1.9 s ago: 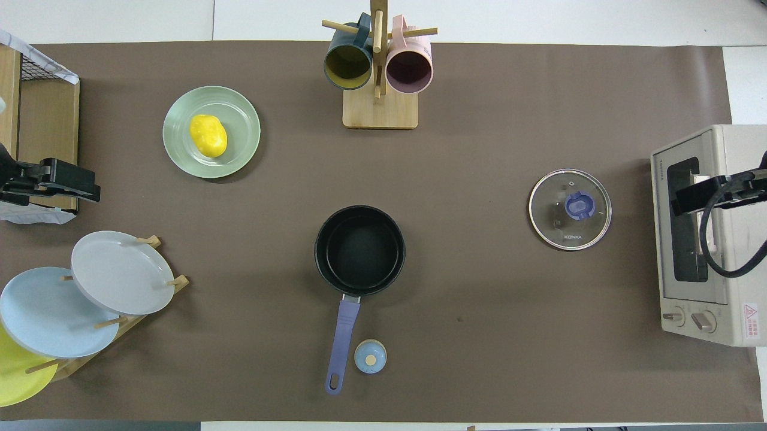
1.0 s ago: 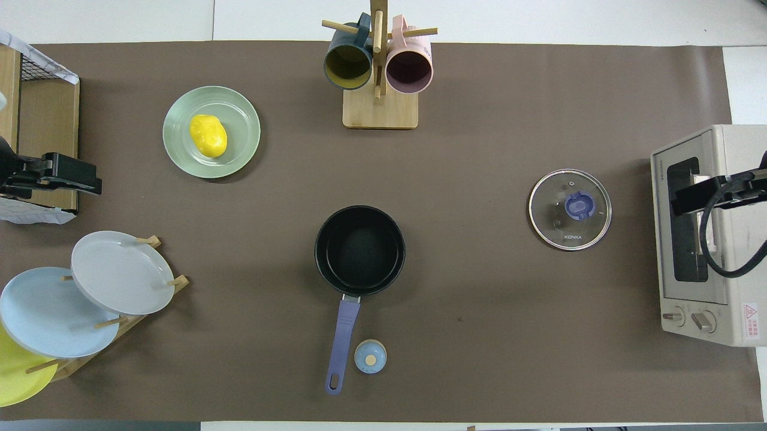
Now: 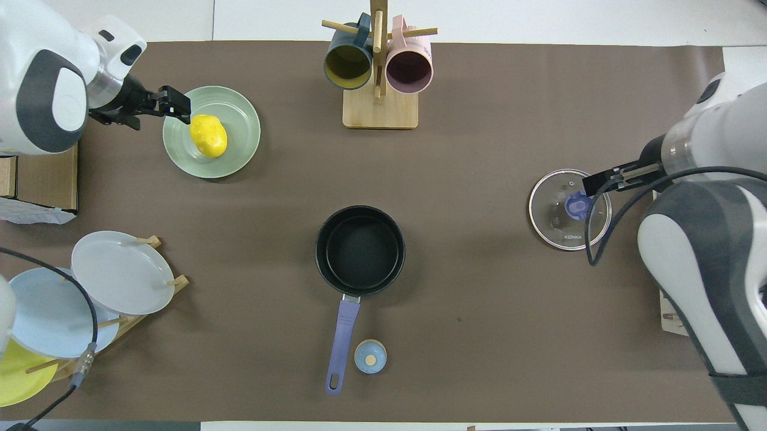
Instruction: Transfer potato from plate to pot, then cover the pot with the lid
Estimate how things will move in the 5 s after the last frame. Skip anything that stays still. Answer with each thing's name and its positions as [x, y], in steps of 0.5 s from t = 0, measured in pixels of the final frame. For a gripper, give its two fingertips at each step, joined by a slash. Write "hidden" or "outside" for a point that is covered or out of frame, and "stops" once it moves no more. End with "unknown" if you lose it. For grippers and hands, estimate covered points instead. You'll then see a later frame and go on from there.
yellow potato: [209, 135] [209, 135] [207, 136] [201, 134] [205, 136] [267, 180] [351, 245] [352, 254] [351, 251] [357, 252] [361, 254]
robot's left gripper: [185, 117]/[139, 123] [220, 115]/[179, 122] [221, 121]/[181, 129] [216, 122]/[189, 127] [194, 105]/[162, 113] [290, 160]/[253, 171] [364, 226]/[330, 233] [361, 234]/[330, 237] [360, 231]/[330, 233] [366, 235]/[337, 234] [372, 239]/[343, 238]
robot's right gripper: [644, 173]/[589, 187] [605, 175]/[559, 188] [600, 191]/[560, 206] [600, 197]/[560, 212] [601, 202]/[561, 217] [600, 200]/[561, 215] [599, 201]/[561, 215] [597, 202]/[561, 216] [597, 199]/[560, 212] [596, 199]/[561, 212] [591, 201]/[563, 211]

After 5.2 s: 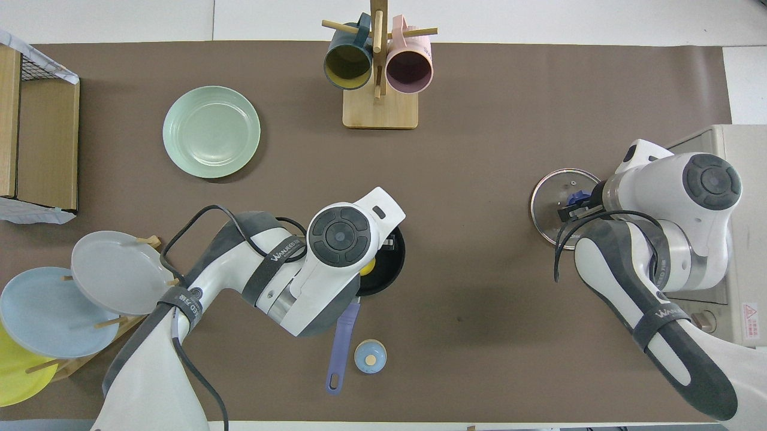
glass lid with blue knob: [572, 210] [565, 210] [528, 207] [441, 225] [381, 249] [362, 257] [359, 258] [359, 255] stops
robot's left gripper: [373, 239]/[342, 238] [370, 234]/[325, 232] [291, 184]/[238, 185] [157, 161]/[95, 164] [111, 181]/[47, 184] [79, 183]/[8, 186] [96, 198]/[28, 200] [86, 196]/[17, 196] stops
robot's right gripper: [591, 201]/[563, 211] [585, 201]/[558, 212] [555, 193]/[525, 204] [457, 218]/[422, 226] [390, 250]/[354, 255] [374, 257]/[340, 262] [372, 256]/[339, 262] [372, 251]/[339, 257] [371, 250]/[339, 256] stops

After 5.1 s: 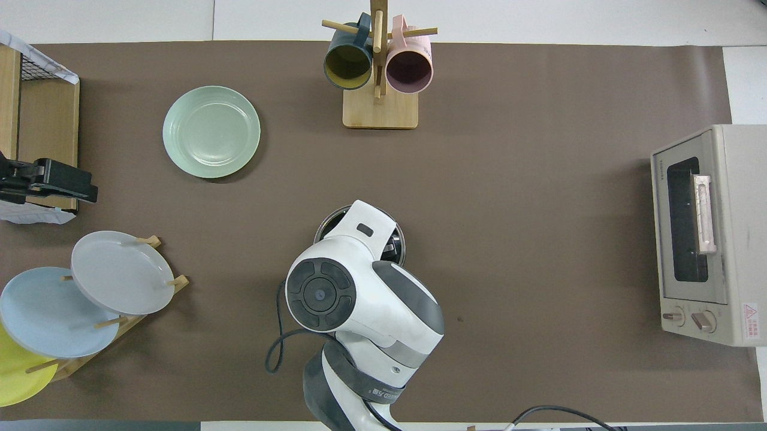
robot's right gripper: [374, 244]/[338, 252] [388, 230]/[341, 239] [442, 199]/[388, 206] [607, 183]/[541, 190] [709, 198]/[640, 205] [735, 211]/[667, 219] [737, 208]/[669, 217] [740, 209]/[672, 217] [744, 210]/[676, 217] [743, 210]/[676, 217] [742, 201]/[674, 208]

